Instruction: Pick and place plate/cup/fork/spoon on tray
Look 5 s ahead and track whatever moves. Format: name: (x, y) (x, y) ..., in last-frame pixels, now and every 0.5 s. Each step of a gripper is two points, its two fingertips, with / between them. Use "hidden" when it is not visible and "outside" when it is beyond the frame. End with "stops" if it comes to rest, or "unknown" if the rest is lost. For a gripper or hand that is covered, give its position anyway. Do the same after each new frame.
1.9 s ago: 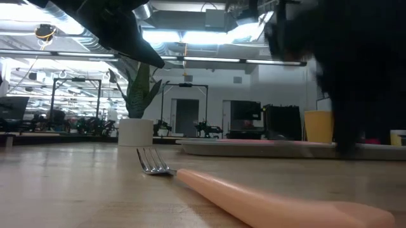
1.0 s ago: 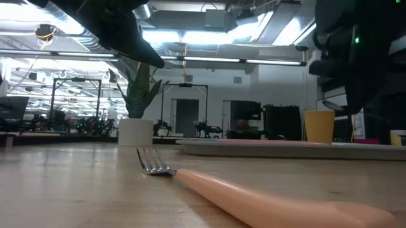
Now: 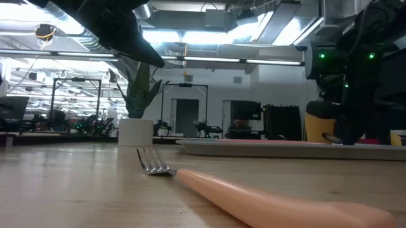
robot's left gripper: (164, 64)/(164, 64) (164, 64)/(164, 64) (164, 64)/(164, 64) (173, 51)/(174, 48) outside outside (229, 44)/(229, 44) (193, 125)/(193, 125) (188, 135)/(188, 135) (179, 135)/(179, 135) (166, 147)/(166, 147)
robot's right gripper: (349, 150)/(350, 150) (347, 152)/(351, 152) (318, 130)/(320, 131) (337, 127)/(337, 128) (350, 129)/(349, 130) (369, 129)/(367, 130) (389, 129)/(386, 130) (388, 128)/(385, 129) (376, 127)/(374, 128) stops

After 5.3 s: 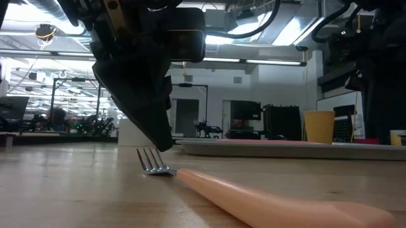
fork with peach handle: (261, 201) (261, 201) (261, 201) (261, 201) (255, 199) (222, 185) (180, 168) (146, 156) (133, 153) (124, 151) (121, 151)
robot's left gripper: (167, 145)/(167, 145) (172, 145)/(172, 145) (156, 157)/(156, 157) (157, 167)/(157, 167) (160, 169)/(160, 169) (151, 174)/(151, 174) (139, 167)/(139, 167) (128, 157)/(128, 157) (132, 141)/(132, 141) (139, 112)/(139, 112) (166, 136)/(166, 136)
robot's right gripper: (376, 126)/(373, 127) (376, 126)/(373, 127) (376, 126)/(373, 127) (376, 127)/(373, 127) (376, 126)/(373, 127) (386, 126)/(382, 127) (385, 126)/(381, 127) (384, 125)/(381, 126) (379, 125)/(376, 126) (374, 124)/(371, 125) (372, 124)/(369, 124)

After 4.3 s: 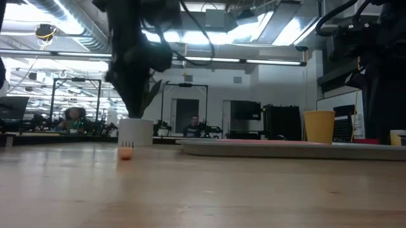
fork with peach handle: (126, 151) (122, 151) (119, 150) (113, 150) (105, 149) stops
robot's left gripper: (136, 118)/(136, 118) (180, 112)/(180, 112) (142, 149)/(142, 149) (94, 154)/(94, 154) (101, 125)/(101, 125) (120, 90)/(120, 90) (129, 86)/(129, 85) (122, 92)/(126, 89) (152, 80)/(158, 74) (163, 77)/(170, 71) (151, 95)/(161, 91)

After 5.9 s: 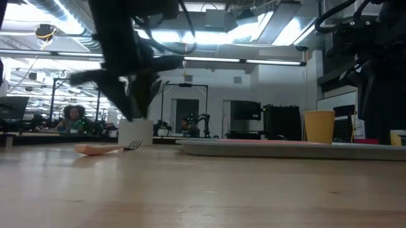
fork with peach handle: (105, 149) (105, 149) (105, 149) (106, 149) (120, 144) (164, 125) (195, 130) (203, 140) (202, 138) (205, 135) (204, 135)
robot's left gripper: (133, 121)/(145, 120) (97, 132)/(110, 134) (98, 141)/(111, 144) (92, 161)/(103, 162) (116, 151)/(122, 151) (168, 124)/(174, 122) (197, 129)/(202, 127) (202, 143)/(207, 142) (199, 143)/(206, 142) (204, 141)/(211, 139) (202, 140)/(210, 138)
robot's right gripper: (370, 123)/(366, 124) (369, 122)/(365, 123) (368, 122)/(365, 123) (368, 122)/(365, 123) (367, 122)/(364, 122) (359, 120)/(356, 121) (366, 122)/(362, 123) (371, 124)/(367, 124) (371, 124)/(367, 124) (372, 124)/(368, 124) (375, 125)/(371, 126)

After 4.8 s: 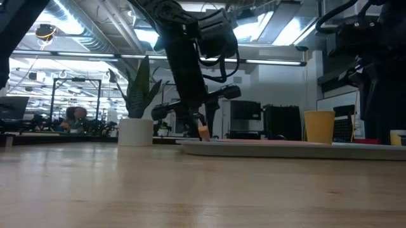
robot's right gripper: (373, 124)/(369, 125) (376, 126)/(372, 126) (376, 126)/(372, 126) (376, 126)/(372, 126) (379, 128)/(375, 128) stops

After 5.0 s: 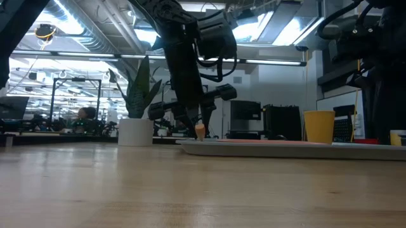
robot's left gripper: (198, 138)/(205, 136) (197, 139)/(205, 137) (199, 139)/(206, 136) (199, 139)/(207, 137) (200, 139)/(207, 136) (200, 140)/(208, 138) (227, 49)/(233, 46) (180, 7)/(181, 3) (156, 28)/(155, 22) (136, 33)/(134, 26) (122, 42)/(118, 34)
robot's right gripper: (381, 128)/(378, 128) (381, 128)/(378, 128) (381, 128)/(378, 128) (381, 128)/(378, 128) (381, 128)/(378, 128) (381, 128)/(378, 128) (403, 130)/(399, 131) outside outside outside outside/(405, 2)

